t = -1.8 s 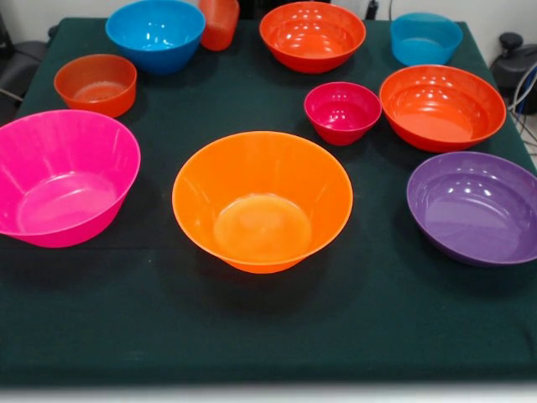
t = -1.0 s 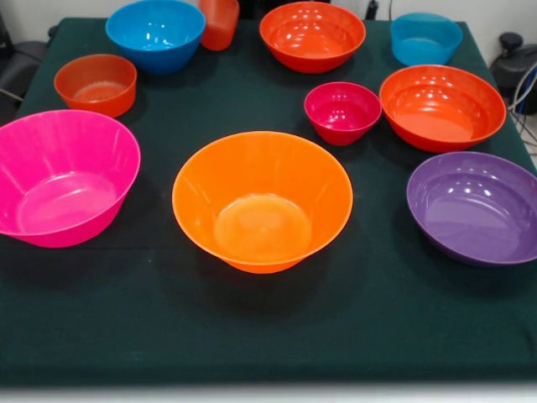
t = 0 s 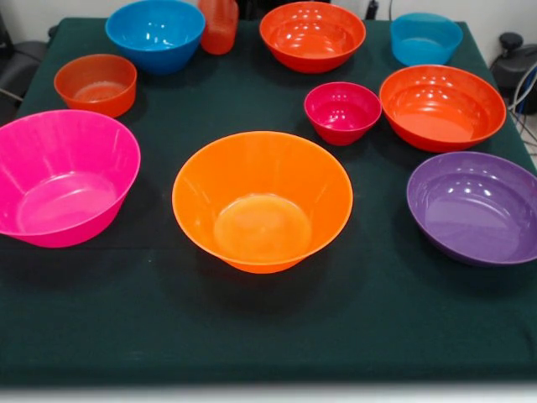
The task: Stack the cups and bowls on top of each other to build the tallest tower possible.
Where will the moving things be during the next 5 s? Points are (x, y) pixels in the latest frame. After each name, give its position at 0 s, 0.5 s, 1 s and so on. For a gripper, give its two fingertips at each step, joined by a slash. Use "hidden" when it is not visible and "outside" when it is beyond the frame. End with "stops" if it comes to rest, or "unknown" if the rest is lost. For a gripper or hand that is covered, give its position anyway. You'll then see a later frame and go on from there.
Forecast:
orange plastic cup: (218, 24) (220, 25) (222, 27) (223, 29) (223, 36) (219, 43) (212, 51) (206, 58) (203, 62) (200, 69) (199, 76)
large blue bowl: (155, 36) (155, 36) (155, 36) (155, 36) (155, 36) (153, 36) (147, 37) (143, 36) stops
red and black robot gripper: (215, 8)/(248, 19) (216, 9)/(250, 20) (218, 11)/(251, 21) (219, 14)/(253, 24) (219, 19)/(252, 30) (215, 26)/(248, 38) (208, 35)/(242, 47) (203, 42)/(235, 55) (199, 46)/(232, 60) (196, 52)/(229, 67) (197, 59)/(230, 74)

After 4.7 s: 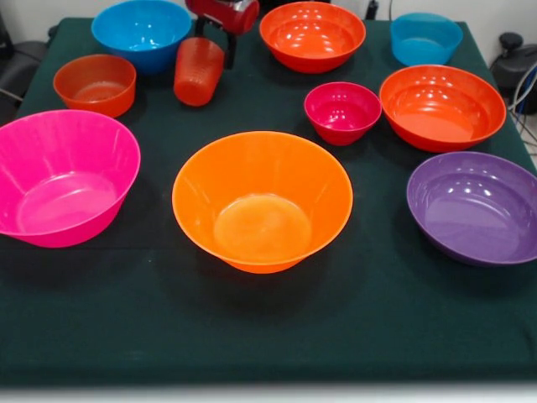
orange plastic cup: (199, 71) (199, 79) (199, 85) (197, 88) (189, 85) (180, 82) (175, 81) (180, 83) (184, 85) stops
red and black robot gripper: (196, 55)/(228, 69) (199, 62)/(232, 77) (203, 69)/(237, 84) (206, 73)/(241, 88) (203, 72)/(237, 88) (198, 70)/(232, 86) (196, 69)/(229, 85) (203, 72)/(219, 81) (205, 76)/(214, 80) (193, 72)/(223, 87) (189, 71)/(224, 89)

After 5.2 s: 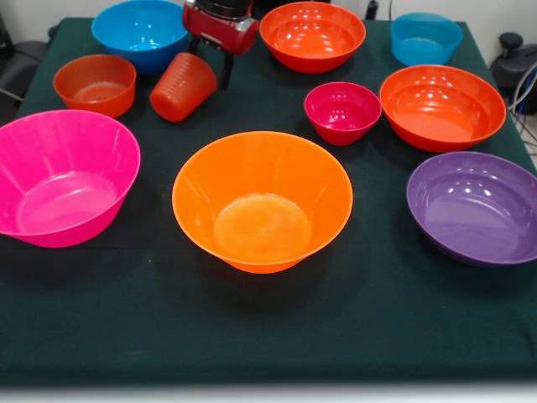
orange plastic cup: (184, 86) (184, 86) (184, 86) (185, 87) (185, 92) (180, 94) (179, 96) (176, 98) (175, 97) (173, 95) (170, 94)
red and black robot gripper: (189, 71)/(224, 89) (189, 71)/(224, 90) (189, 71)/(224, 90) (191, 69)/(227, 88) (195, 72)/(229, 93) (191, 74)/(227, 97) (191, 77)/(226, 101) (192, 80)/(225, 104) (198, 84)/(228, 108) (197, 83)/(226, 108) (184, 77)/(213, 103)

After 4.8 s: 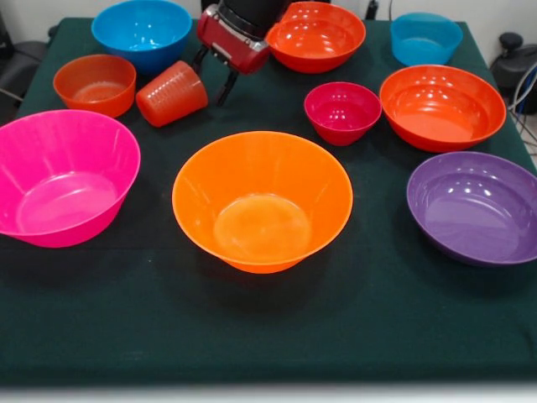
orange plastic cup: (172, 94) (166, 93) (164, 97) (163, 97) (161, 99) (160, 100) (158, 97) (157, 95) (157, 95) (157, 98) (157, 102)
red and black robot gripper: (190, 80)/(219, 106) (175, 73)/(204, 99) (171, 81)/(198, 107) (177, 96)/(186, 105) (173, 96)/(181, 104) (167, 94)/(183, 105) (162, 90)/(187, 110) (160, 88)/(188, 112) stops

